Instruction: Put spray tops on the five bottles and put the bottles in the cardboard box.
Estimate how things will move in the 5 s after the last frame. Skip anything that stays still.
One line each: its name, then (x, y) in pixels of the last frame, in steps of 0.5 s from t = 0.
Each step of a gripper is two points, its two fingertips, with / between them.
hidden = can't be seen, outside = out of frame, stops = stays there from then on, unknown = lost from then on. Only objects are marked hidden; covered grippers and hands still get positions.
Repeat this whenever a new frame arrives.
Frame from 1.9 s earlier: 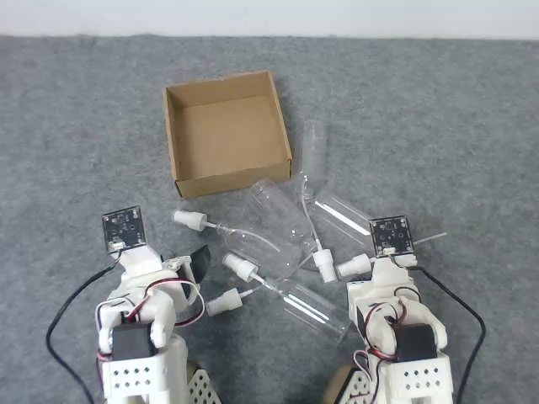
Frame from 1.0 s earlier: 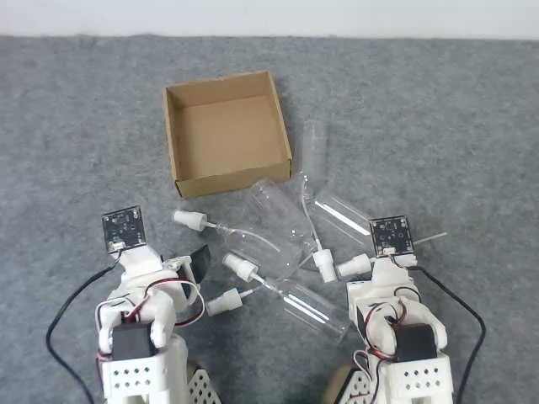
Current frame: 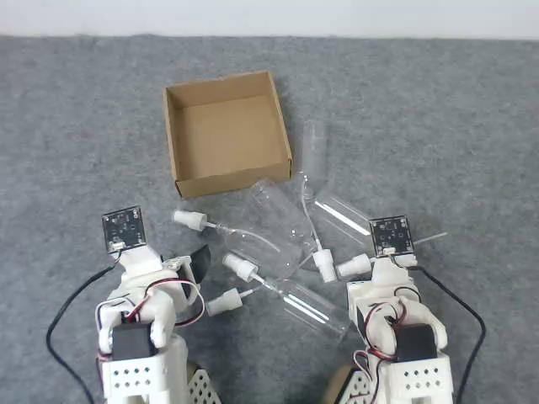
right gripper: (371, 276)/(379, 275) (371, 276)/(379, 275) (371, 276)/(379, 275) (371, 276)/(379, 275) (371, 276)/(379, 275) (360, 252)/(368, 251) (355, 226)/(365, 223) (363, 202)/(372, 200) (371, 195)/(417, 180) (366, 196)/(430, 166) (345, 205)/(401, 167)

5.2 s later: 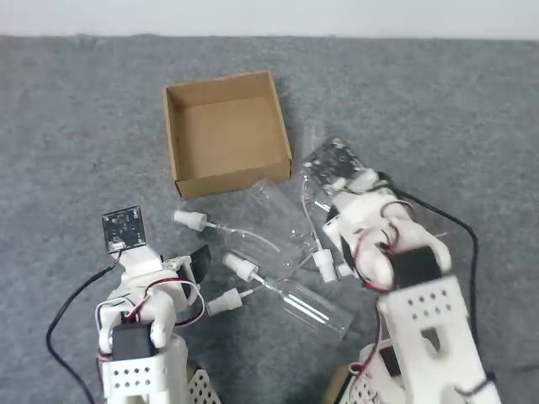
white spray top with tube: (373, 259) (373, 259) (373, 259) (373, 259) (373, 259) (373, 259) (373, 259) (368, 269) (368, 274) stops
right gripper: (332, 210)/(382, 173) (328, 221)/(376, 184) (316, 228)/(361, 189) (318, 231)/(362, 192) (317, 230)/(362, 192) (317, 229)/(359, 193) (316, 230)/(355, 196) (319, 226)/(357, 196) (323, 221)/(361, 194) (334, 212)/(375, 202) (342, 205)/(381, 211)

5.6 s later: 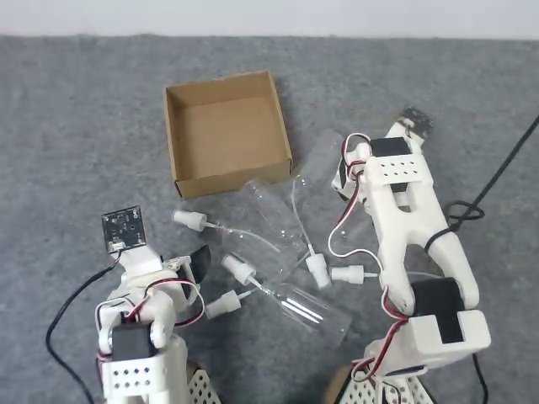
right gripper: (353, 196)/(389, 221) (358, 190)/(384, 227) (358, 190)/(383, 227) (361, 186)/(390, 224) (353, 197)/(393, 209) (345, 207)/(396, 195) (347, 210)/(391, 183) (350, 214)/(380, 174) (348, 224)/(365, 176) (349, 243)/(356, 193) (346, 242)/(363, 197)

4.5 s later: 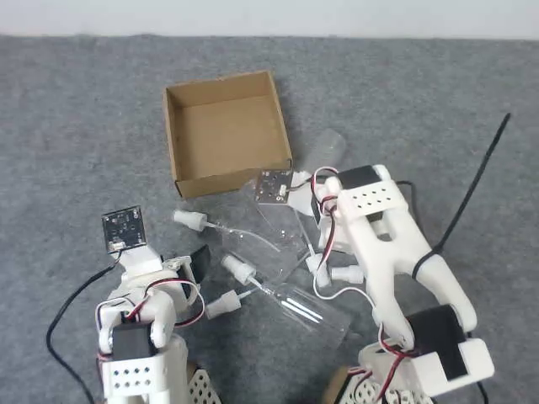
right gripper: (349, 243)/(356, 193) (346, 242)/(363, 197) (343, 240)/(370, 201) (343, 234)/(379, 202) (346, 223)/(390, 199) (350, 214)/(398, 196) (354, 221)/(390, 190) (354, 237)/(370, 190) (358, 247)/(366, 199) (361, 251)/(369, 206) (362, 253)/(370, 213)

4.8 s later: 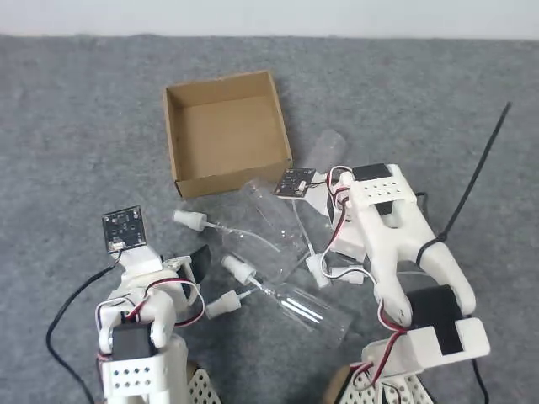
clear plastic bottle: hidden hidden (367, 240) (369, 234) hidden hidden hidden hidden (393, 214) (390, 218) (386, 226)
right gripper: (361, 252)/(369, 210) (363, 254)/(371, 216) (366, 255)/(372, 222) (369, 251)/(377, 218) (370, 243)/(385, 213) (369, 235)/(393, 209) (368, 226)/(401, 206) (364, 210)/(406, 194) (364, 202)/(411, 190) (363, 207)/(409, 196) (359, 215)/(404, 204)

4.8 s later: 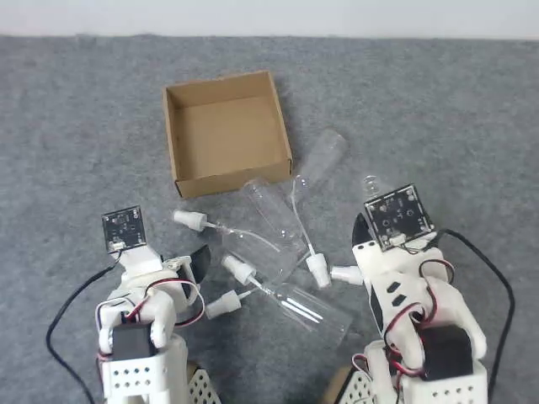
left gripper: (160, 255)/(207, 244) (160, 255)/(207, 244) (160, 255)/(207, 244) (160, 255)/(207, 244) (160, 255)/(207, 244) (160, 255)/(207, 244) (155, 238)/(204, 230) (149, 224)/(199, 218) (141, 221)/(171, 217) (135, 221)/(141, 221) (147, 233)/(153, 232)

